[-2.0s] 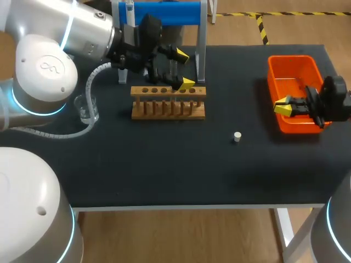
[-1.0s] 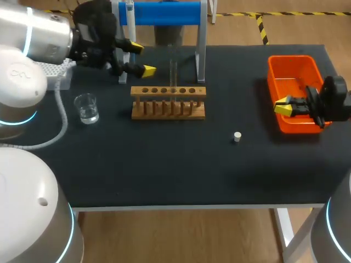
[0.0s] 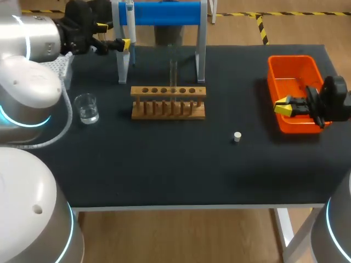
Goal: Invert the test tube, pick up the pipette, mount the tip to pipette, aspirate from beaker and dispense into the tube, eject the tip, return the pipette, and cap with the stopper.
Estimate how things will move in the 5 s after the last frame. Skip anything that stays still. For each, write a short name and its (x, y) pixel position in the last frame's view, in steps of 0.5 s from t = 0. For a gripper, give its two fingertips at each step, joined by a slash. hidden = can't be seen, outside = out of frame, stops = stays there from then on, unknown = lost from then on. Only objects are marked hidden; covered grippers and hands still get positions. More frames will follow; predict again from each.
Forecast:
robot's left gripper: (108, 28)/(128, 40) (111, 24)/(134, 33) (112, 20)/(137, 25) (114, 17)/(141, 21) (117, 18)/(145, 20) (119, 20)/(147, 21) (120, 19)/(146, 19) (126, 18)/(139, 18) (125, 15)/(138, 16) (125, 13)/(137, 14) (124, 13)/(136, 14)

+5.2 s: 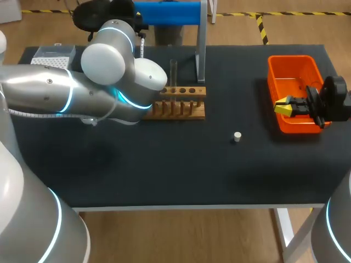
white and blue pipette: hidden hidden hidden hidden hidden hidden hidden (123, 15) (119, 16) (116, 18) (122, 22)
robot's left gripper: (124, 13)/(136, 14) (124, 13)/(137, 14) (125, 13)/(137, 13) (126, 13)/(136, 13) (127, 13)/(134, 14) (125, 4)/(132, 5) (126, 1)/(133, 1) outside outside/(122, 1) outside/(120, 1) outside/(124, 1)

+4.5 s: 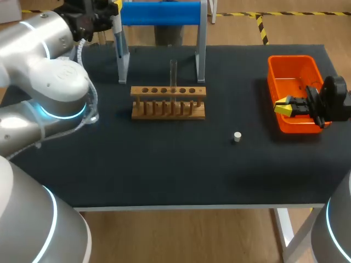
white and blue pipette: (116, 18) (122, 22) (130, 25) (145, 20) (159, 17) (170, 16) (181, 13) (186, 13) (186, 13) (185, 14) (184, 16)
robot's left gripper: outside/(120, 1) outside/(124, 1) (130, 9)/(135, 13) (143, 2)/(148, 7) outside outside outside outside stops

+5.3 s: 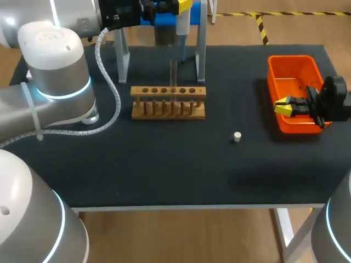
white and blue pipette: (183, 16) (180, 20) (179, 22) stops
translucent blue pipette tip: (286, 105) (286, 105) (286, 105) (286, 105) (286, 105) (280, 104) (263, 102) (246, 100) (228, 96) (209, 92) (196, 88)
robot's left gripper: outside outside/(188, 3) (184, 0)/(187, 5) stops
robot's right gripper: (273, 108)/(272, 106) (273, 108)/(272, 106) (273, 108)/(272, 106) (273, 108)/(272, 106) (273, 108)/(272, 106) (273, 108)/(272, 106) (259, 108)/(258, 106) (235, 104)/(234, 102) (213, 96)/(213, 94) (196, 93)/(195, 92) (183, 90)/(183, 88)

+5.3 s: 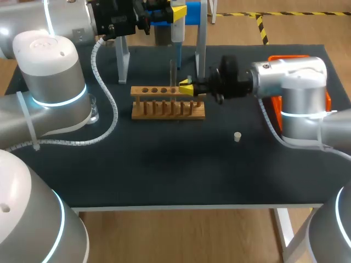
translucent blue pipette tip: (189, 87) (184, 85) (179, 83) (179, 81) (179, 79) (177, 78) (177, 78) (177, 76) (177, 74) (177, 74) (177, 77)
robot's right gripper: (177, 89)/(177, 88) (170, 87)/(170, 86) (167, 85)/(167, 84) (167, 83)/(166, 81) (167, 81)/(167, 79) (165, 81)/(165, 80) (164, 81)/(164, 79) (164, 80)/(164, 78) (164, 77)/(164, 76) (164, 74)/(164, 72) (176, 98)/(173, 80)

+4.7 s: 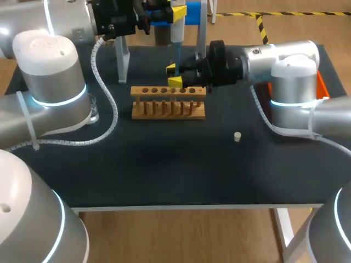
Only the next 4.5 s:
white and blue pipette: (178, 24) (178, 24) (178, 24) (171, 25) (145, 31) (99, 37) (75, 41) (71, 43) stops
translucent blue pipette tip: (177, 76) (177, 77) (177, 77) (170, 79) (146, 82) (106, 85) (86, 87) (83, 88) stops
robot's left gripper: (183, 2)/(186, 7) (183, 2)/(186, 7) (183, 2)/(186, 7) (183, 2)/(186, 7) (150, 12)/(154, 18) (98, 19)/(102, 24) (72, 25)/(75, 30) (72, 27)/(74, 32) stops
robot's right gripper: (166, 80)/(164, 72) (187, 107)/(183, 85) (197, 110)/(193, 88) (197, 110)/(193, 88) (197, 110)/(193, 88) (197, 110)/(193, 88) (197, 110)/(193, 88) (197, 110)/(193, 88) (197, 110)/(193, 88) (192, 111)/(189, 88)

